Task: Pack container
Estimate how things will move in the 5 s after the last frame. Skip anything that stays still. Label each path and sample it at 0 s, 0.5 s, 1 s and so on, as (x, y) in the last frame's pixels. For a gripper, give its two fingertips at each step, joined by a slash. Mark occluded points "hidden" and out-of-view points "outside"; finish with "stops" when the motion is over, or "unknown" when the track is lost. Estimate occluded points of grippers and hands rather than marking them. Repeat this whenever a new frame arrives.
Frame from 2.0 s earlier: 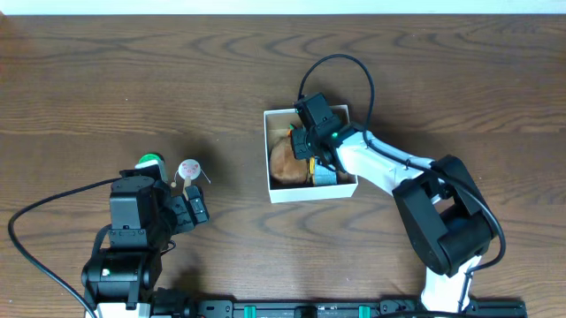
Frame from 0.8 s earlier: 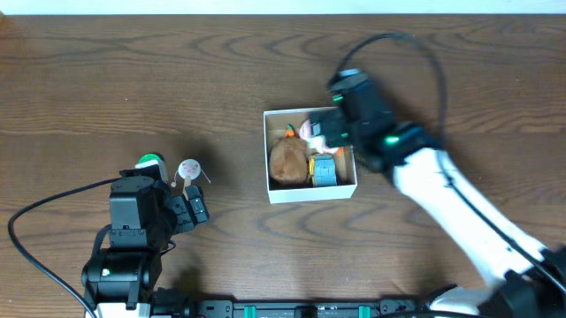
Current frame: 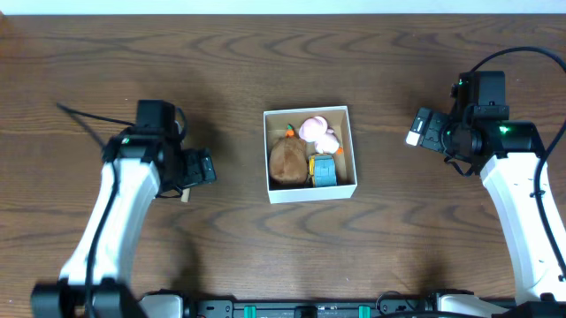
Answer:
pig-face rattle drum with wooden handle: (188, 176) (188, 176) (188, 176) (190, 176) (193, 175) (196, 175) hidden hidden hidden (342, 165) (342, 165)
robot's left gripper: (166, 184)/(208, 173) (174, 192)/(213, 181) (178, 197)/(216, 187) (188, 191)/(205, 187) (193, 190)/(201, 188) (195, 192)/(198, 191) (250, 142)/(253, 143) (299, 136)/(312, 146) (247, 131)/(288, 151) (124, 147)/(170, 132) (127, 168)/(164, 149)

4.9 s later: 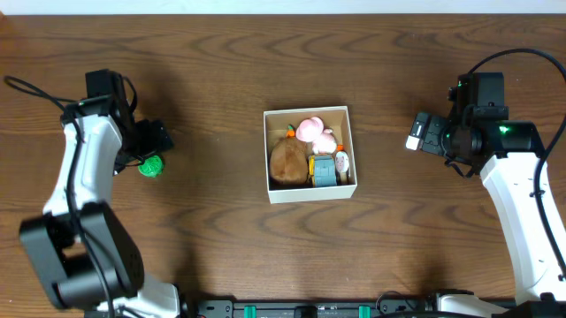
round green toy: (150, 164) (150, 164) (150, 164) hidden hidden hidden hidden (335, 146) stops
robot's left gripper: (124, 164)/(164, 146) (136, 174)/(172, 157) (142, 174)/(169, 162) (147, 174)/(165, 166) (149, 158)/(167, 150) (251, 114)/(273, 119) (284, 132)/(316, 146) (231, 119)/(276, 130) (159, 102)/(207, 99) (124, 129)/(179, 122) (124, 205)/(176, 195)
robot's right gripper: (413, 133)/(458, 146) (413, 134)/(458, 147) (412, 135)/(458, 148) (412, 135)/(458, 148) (412, 135)/(458, 148) (412, 134)/(458, 147) (412, 134)/(458, 147) (410, 132)/(456, 142) (397, 103)/(444, 105) (422, 96)/(478, 99) (434, 169)/(488, 176)

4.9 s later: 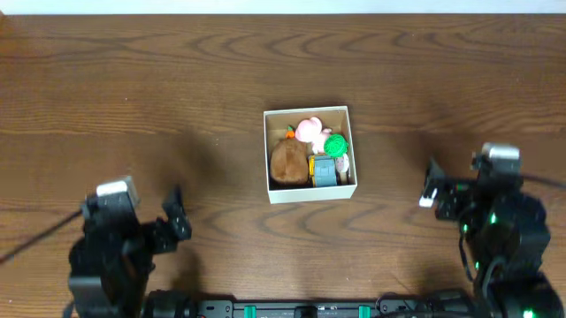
robot's left gripper: (123, 198)/(176, 188) (125, 207)/(176, 196) (125, 207)/(176, 196) (125, 207)/(176, 196) (125, 207)/(176, 196) (125, 207)/(177, 196) (125, 207)/(176, 196) (125, 207)/(177, 196) (125, 207)/(176, 197) (120, 208)/(173, 197) (122, 183)/(173, 174)
robot's right gripper: (429, 160)/(484, 165) (436, 182)/(488, 194) (433, 203)/(484, 215) (443, 204)/(496, 215) (422, 170)/(471, 174) (404, 177)/(451, 176) stops

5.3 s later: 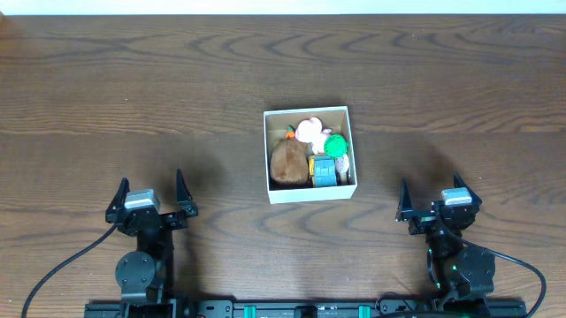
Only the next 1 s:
robot's left gripper: (127, 179)/(177, 171) (136, 183)/(183, 176) (138, 183)/(185, 177)

